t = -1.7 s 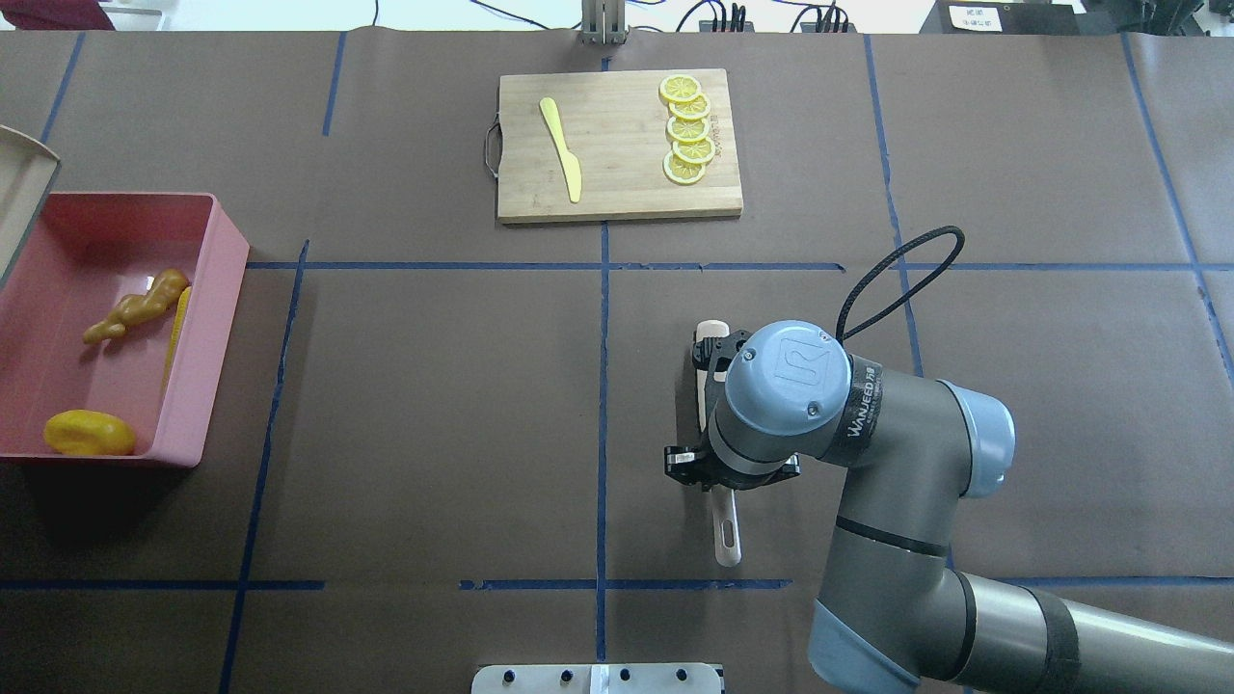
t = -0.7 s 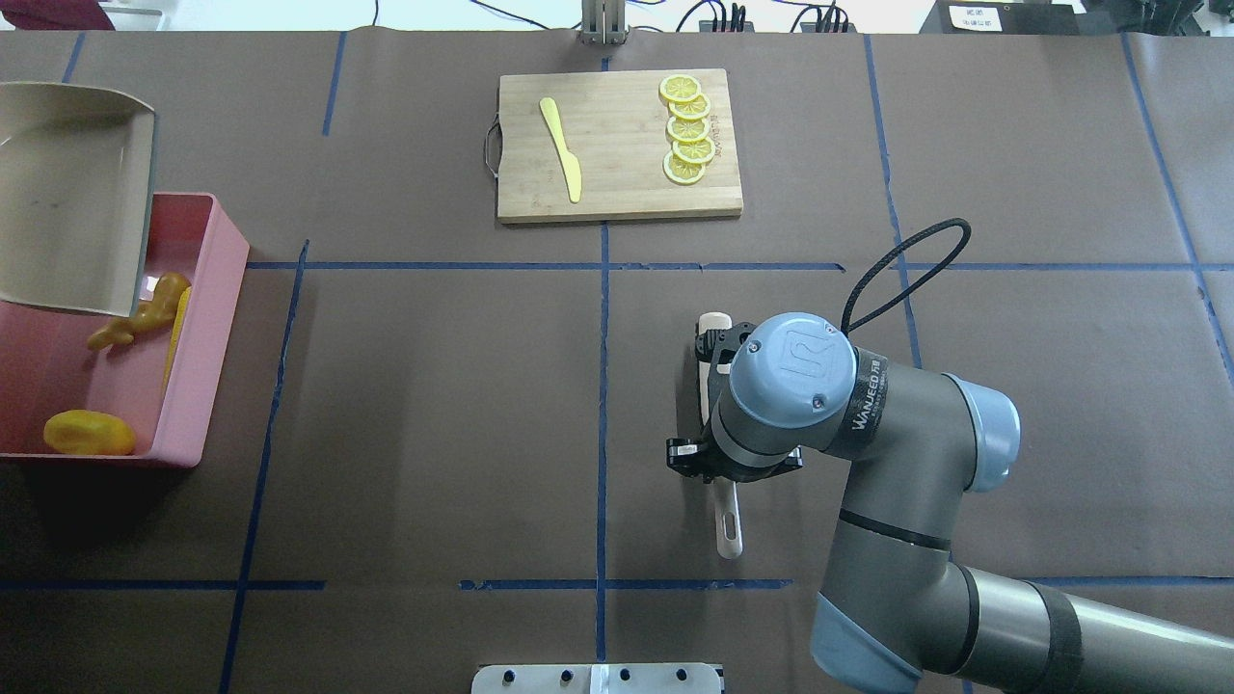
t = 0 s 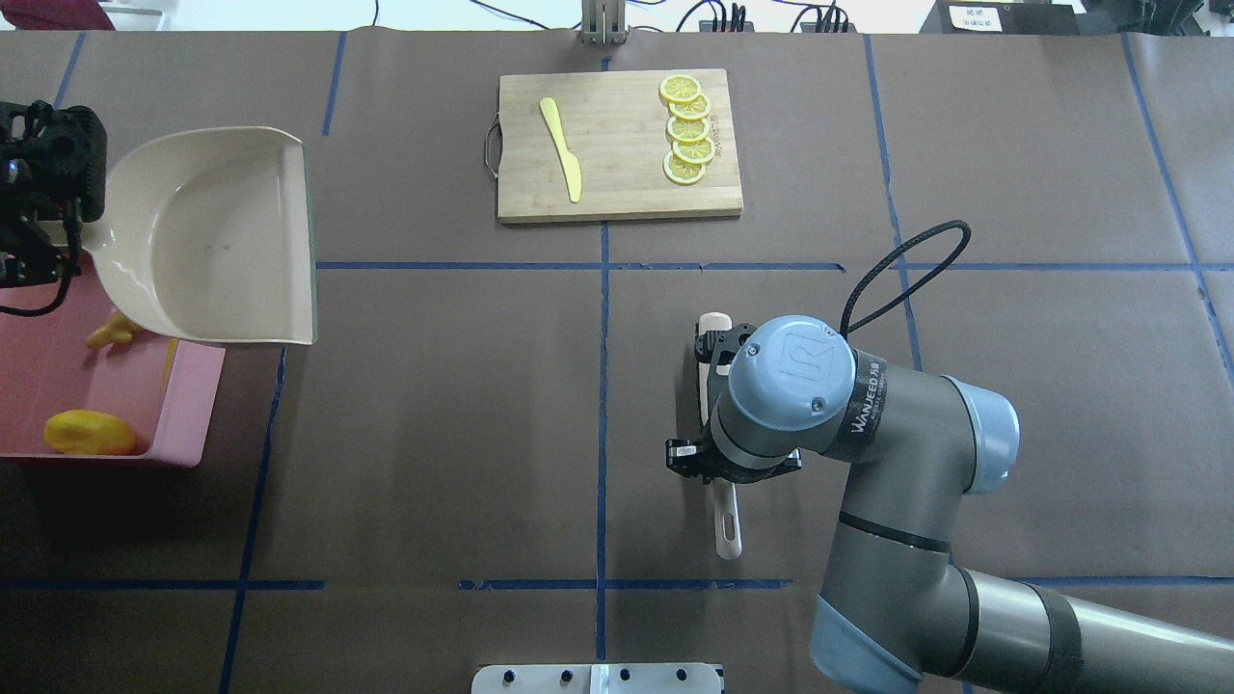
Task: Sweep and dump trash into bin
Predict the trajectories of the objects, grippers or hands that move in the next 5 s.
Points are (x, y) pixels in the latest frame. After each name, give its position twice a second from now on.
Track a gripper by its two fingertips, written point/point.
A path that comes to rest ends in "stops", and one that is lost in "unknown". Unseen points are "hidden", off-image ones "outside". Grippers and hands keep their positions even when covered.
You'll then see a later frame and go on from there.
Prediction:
beige dustpan: (154, 233) (242, 292) (331, 352) (419, 411) (455, 420) (479, 422) stops
robot's left gripper: (76, 251)/(75, 278) (208, 325)/(207, 351) (281, 392)/(276, 417) (346, 417)/(343, 442) (391, 421)/(390, 445) (415, 421)/(413, 445) (416, 409)/(414, 442) (418, 381)/(413, 453) (410, 362)/(407, 441) (348, 305)/(360, 383) (164, 220)/(205, 286)

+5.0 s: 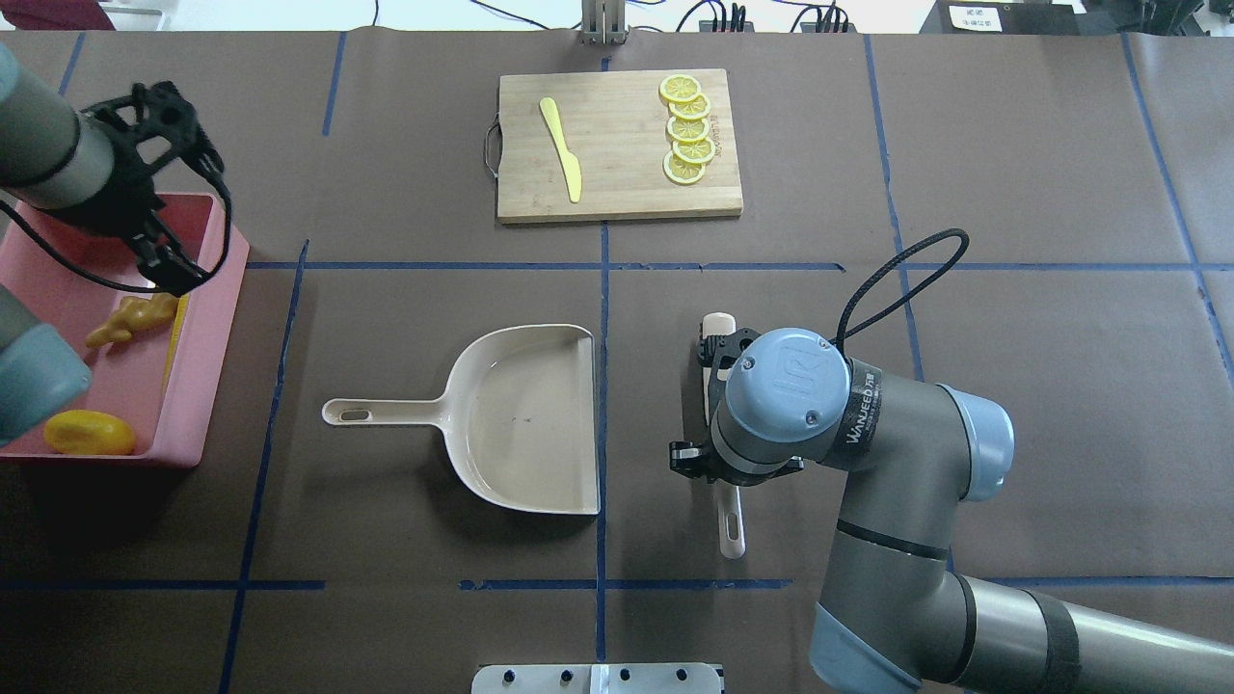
white hand brush with black bristles: (721, 428) (721, 428) (722, 427) (724, 423) (757, 410) (839, 388) (932, 383) (1039, 398) (1146, 413) (1157, 419) (1161, 424)
robot's left gripper: (161, 219)/(202, 285) outside/(0, 244) outside outside outside stops
robot's right gripper: (708, 475)/(729, 475) (708, 475)/(729, 474) (709, 474)/(729, 474) (709, 471)/(730, 471) (714, 453)/(735, 453) (798, 428)/(819, 428) (940, 434)/(961, 432) (1082, 455)/(1102, 453) (1139, 464)/(1157, 463) (1159, 472)/(1178, 471) (1151, 468)/(1197, 467)

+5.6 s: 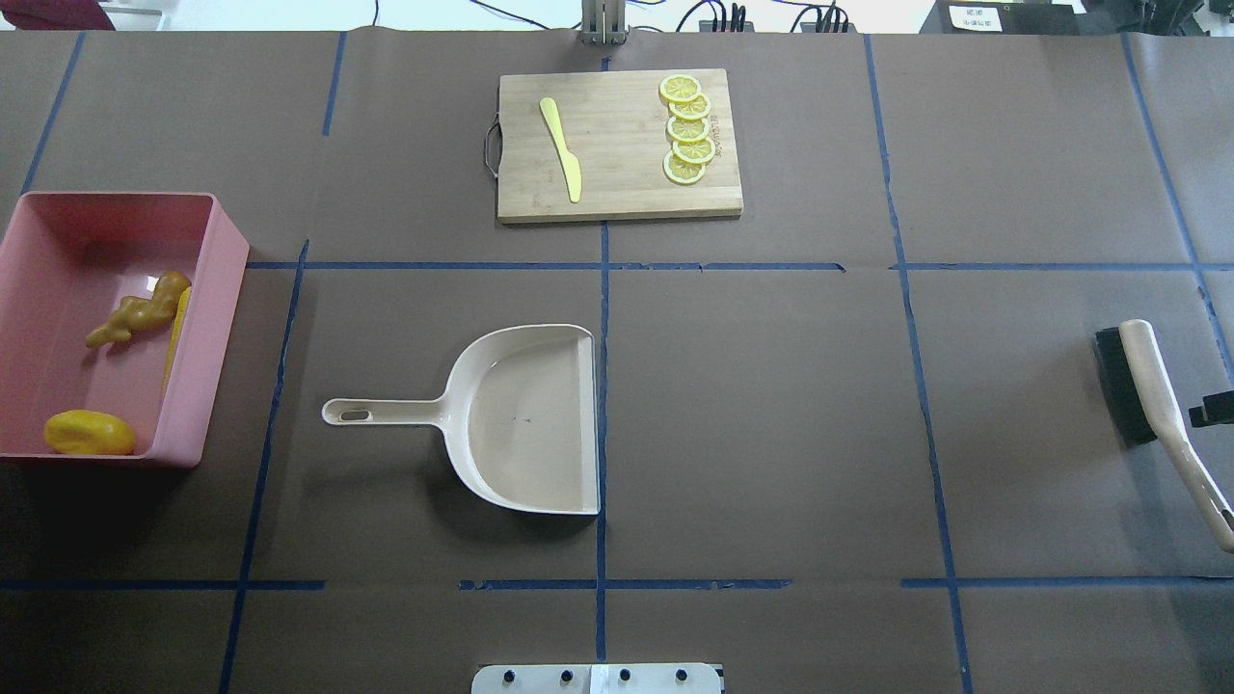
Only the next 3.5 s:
robot's right gripper: (1192, 418)/outside outside outside stops

